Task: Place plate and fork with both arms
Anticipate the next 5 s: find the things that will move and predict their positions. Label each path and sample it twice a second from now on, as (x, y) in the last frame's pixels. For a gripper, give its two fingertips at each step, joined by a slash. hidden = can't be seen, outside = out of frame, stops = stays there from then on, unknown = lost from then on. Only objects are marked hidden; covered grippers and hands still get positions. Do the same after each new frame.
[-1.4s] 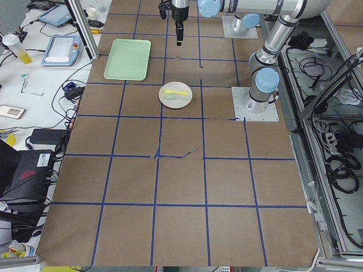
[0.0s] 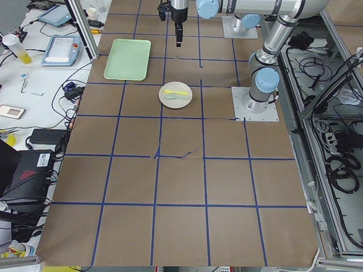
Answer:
cream round plate: (175, 95) (175, 95) (175, 95) (175, 95) (175, 95) (175, 95) (174, 94) (173, 94) (168, 88) (160, 79) (143, 67)
yellow plastic fork: (175, 92) (175, 92) (175, 92) (175, 92) (175, 92) (175, 92) (174, 92) (173, 92) (168, 86) (160, 76) (143, 64)
robot's left gripper: (178, 47)/(177, 36) (178, 47)/(177, 36) (178, 49)/(177, 38) (176, 76)/(176, 64) (177, 103)/(176, 91) (175, 110)/(175, 101) (176, 110)/(175, 106) (175, 108)/(175, 108) (168, 102)/(168, 101) (160, 92)/(160, 91) (146, 79)/(146, 78)

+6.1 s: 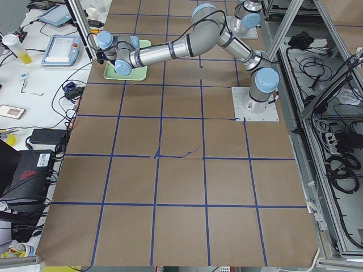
robot's left gripper: (122, 69)/(122, 69) (122, 69)/(122, 68) (122, 68)/(122, 67) (119, 70)/(120, 62) (129, 72)/(129, 59) (150, 66)/(150, 55) (165, 52)/(164, 40) (168, 46)/(168, 34) stops
robot's right gripper: outside outside outside outside outside outside outside outside (153, 8)/outside (133, 27)/(134, 19) (126, 45)/(129, 37)

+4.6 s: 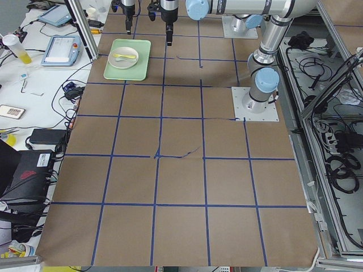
yellow plastic fork: (124, 56) (124, 56) (124, 56) (124, 56) (124, 56) (124, 56) (124, 54) (124, 48) (126, 44) (128, 45) (129, 46)
robot's right gripper: (129, 33)/(131, 25) (126, 48)/(130, 41) (128, 53)/(131, 48) (129, 55)/(131, 51) (130, 57)/(131, 53) (130, 57)/(131, 54) (130, 56)/(131, 54) (129, 50)/(130, 47) (133, 44)/(133, 42) (136, 46)/(136, 44) (137, 44)/(137, 40)

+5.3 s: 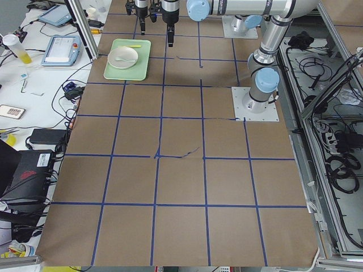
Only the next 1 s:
robot's right gripper: (142, 36)/(141, 28) (161, 15)/(160, 6) (175, 1)/outside

